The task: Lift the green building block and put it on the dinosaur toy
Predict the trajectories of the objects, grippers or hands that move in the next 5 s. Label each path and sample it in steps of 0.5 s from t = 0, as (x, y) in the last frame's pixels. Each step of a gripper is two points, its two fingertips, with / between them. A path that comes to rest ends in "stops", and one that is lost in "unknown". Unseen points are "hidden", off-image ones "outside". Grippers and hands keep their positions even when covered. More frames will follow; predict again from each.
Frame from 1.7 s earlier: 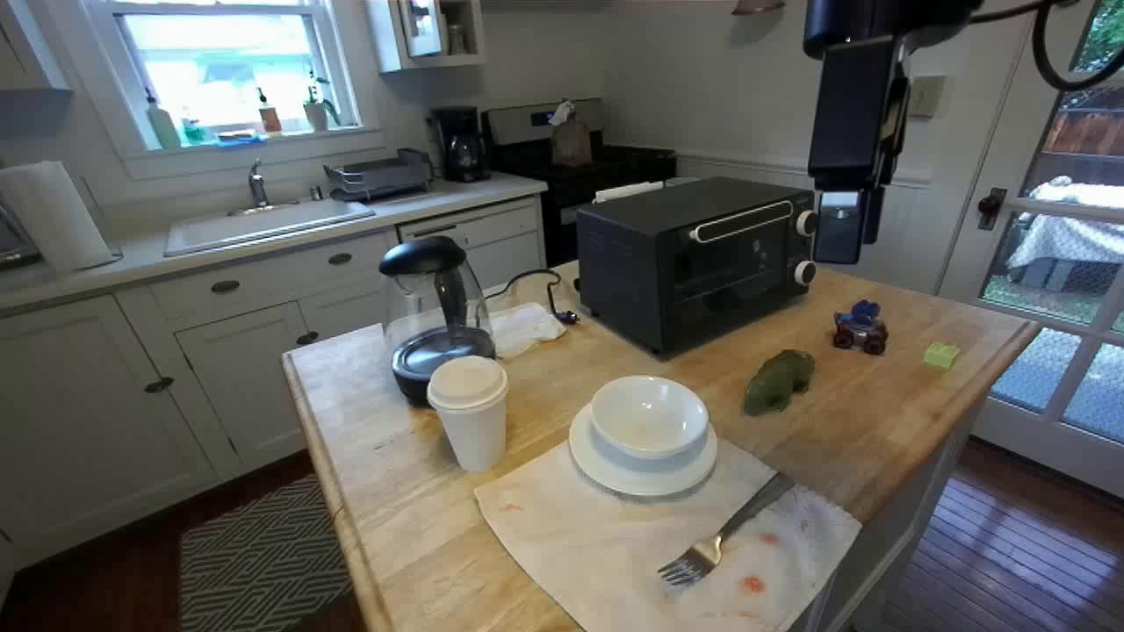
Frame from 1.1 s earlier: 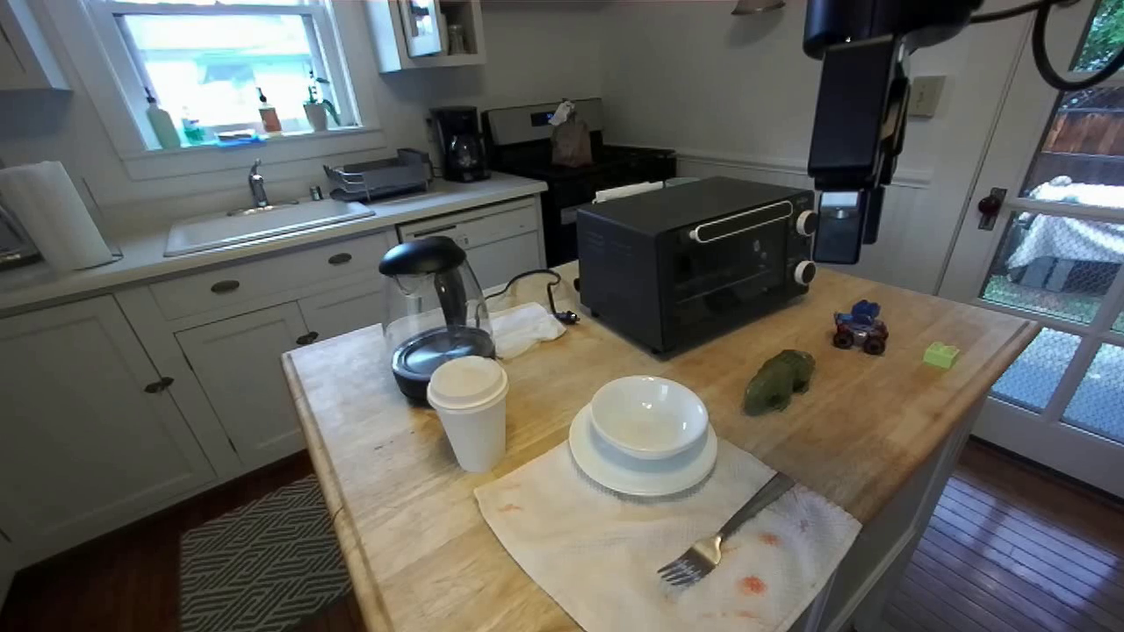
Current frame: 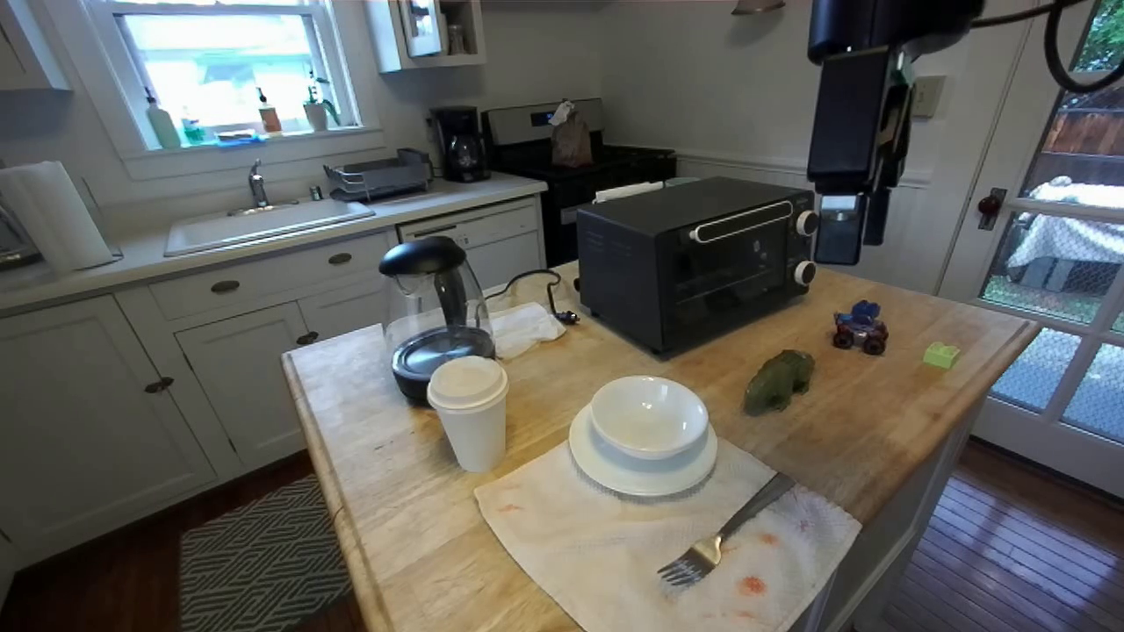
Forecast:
gripper: (867, 241)/(838, 260) (935, 235)/(874, 257) (1007, 261)/(919, 276) (1012, 266)/(923, 281) (1012, 268)/(912, 277) (1040, 303)/(935, 306) (1024, 322)/(930, 316) (1023, 330)/(931, 322) (1032, 343)/(939, 334) (1020, 347)/(933, 333) (1005, 351)/(926, 333)

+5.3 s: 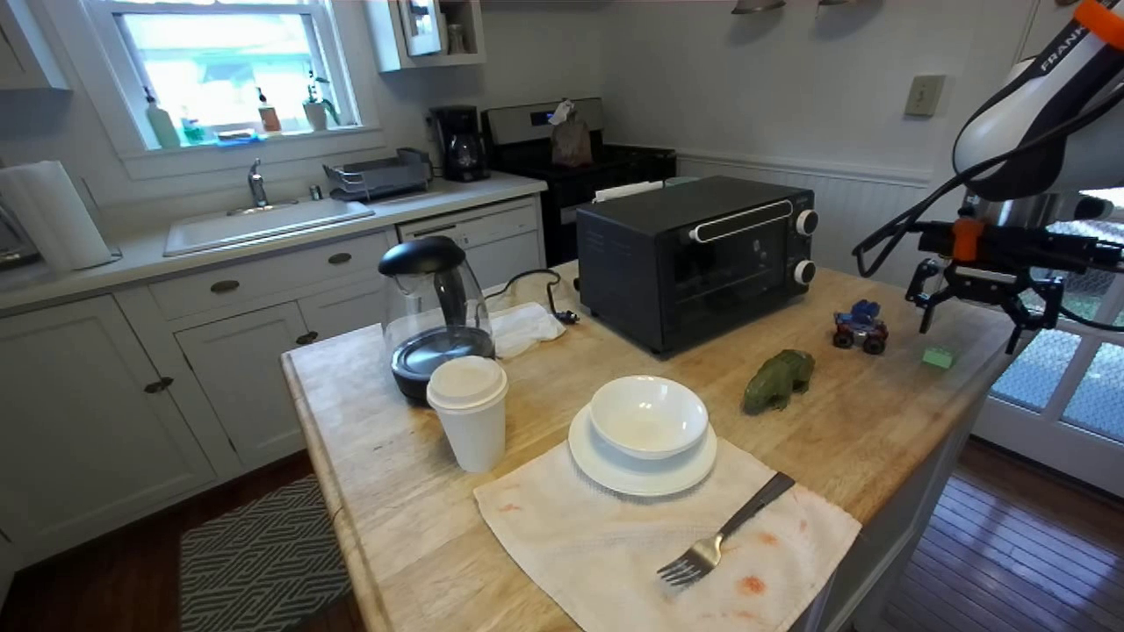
green building block: (940, 356) (940, 356) (940, 356) (940, 356) (940, 356) (939, 356) (935, 354) (927, 347) (926, 334) (907, 331) (889, 328)
gripper: (1006, 351)/(928, 333) (1007, 354)/(929, 336) (1002, 356)/(925, 338) (990, 358)/(915, 340) (980, 361)/(916, 344) (970, 361)/(919, 348) (954, 357)/(926, 350) (944, 349)/(918, 341) (944, 338)/(917, 330) (912, 329)/(886, 320) (900, 332)/(874, 322)

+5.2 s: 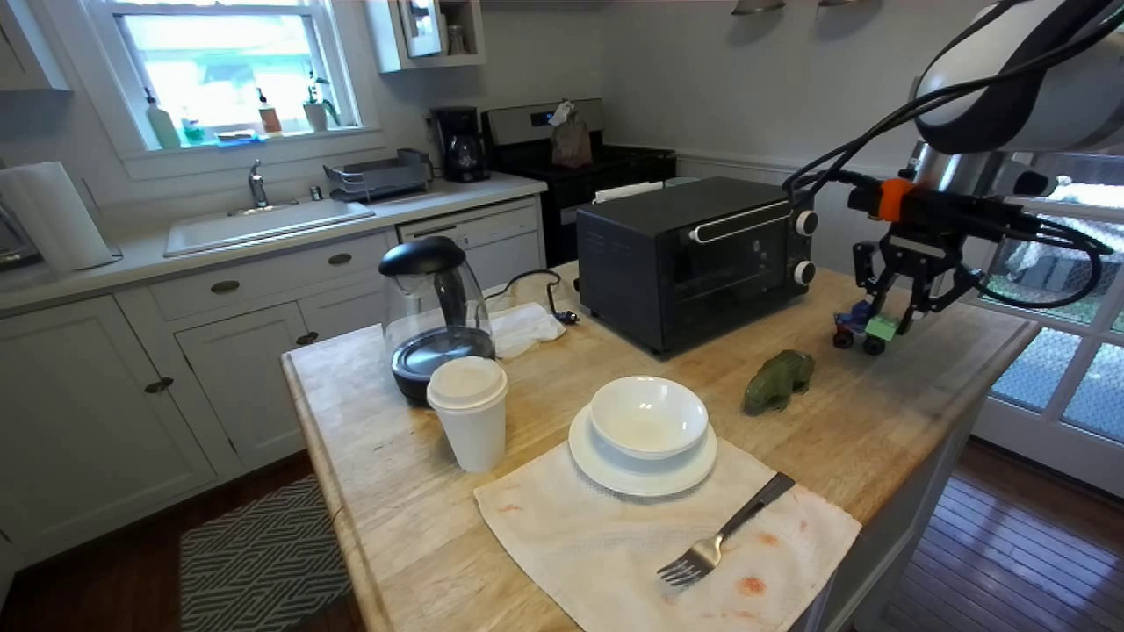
green building block: (882, 327) (874, 328) (861, 330) (843, 332) (825, 335) (807, 337) (800, 341) (793, 344) stops
gripper: (900, 332)/(874, 322) (900, 332)/(874, 322) (879, 336)/(852, 327) (849, 343)/(822, 334) (833, 339)/(808, 328) (825, 343)/(800, 332) (820, 348)/(795, 337) (810, 350)/(786, 339) (802, 349)/(778, 338) stops

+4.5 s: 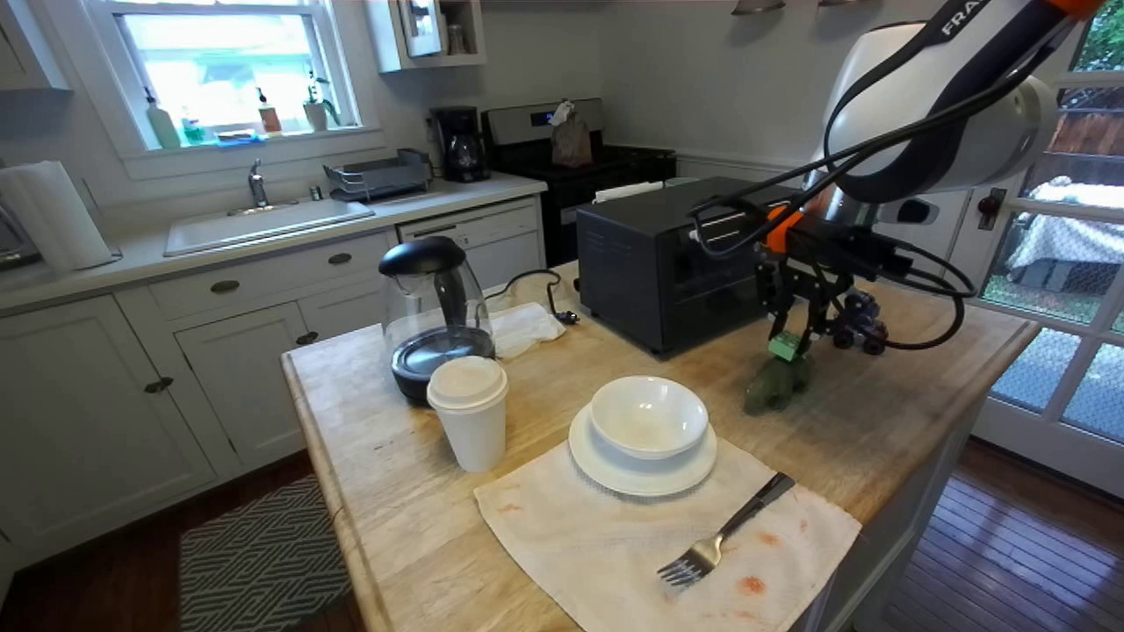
gripper: (800, 351)/(777, 340) (801, 352)/(777, 341) (801, 353)/(778, 342) (803, 355)/(779, 344) (803, 355)/(779, 345) (804, 359)/(780, 348) (814, 364)/(773, 346) (826, 362)/(763, 335) (825, 358)/(763, 331) (824, 346)/(759, 321) (822, 328)/(755, 305)

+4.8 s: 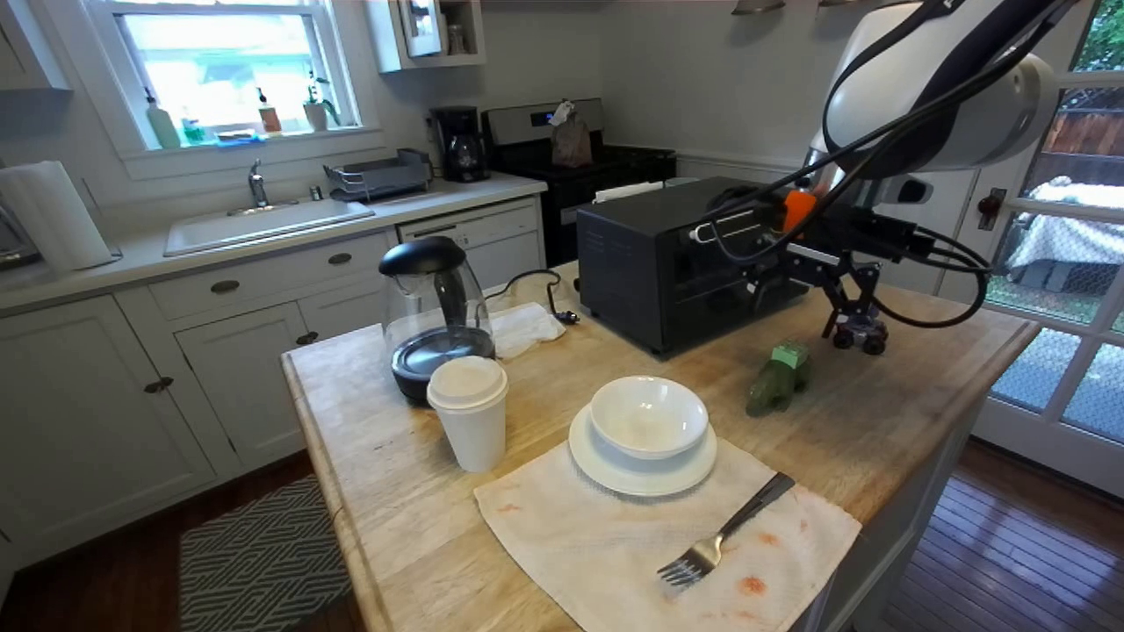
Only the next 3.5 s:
gripper: (823, 335)/(757, 311) (826, 318)/(757, 298) (837, 300)/(765, 284) (856, 291)/(782, 279) (869, 285)/(794, 275) (867, 267)/(795, 260) (871, 249)/(802, 243) (878, 239)/(812, 240)

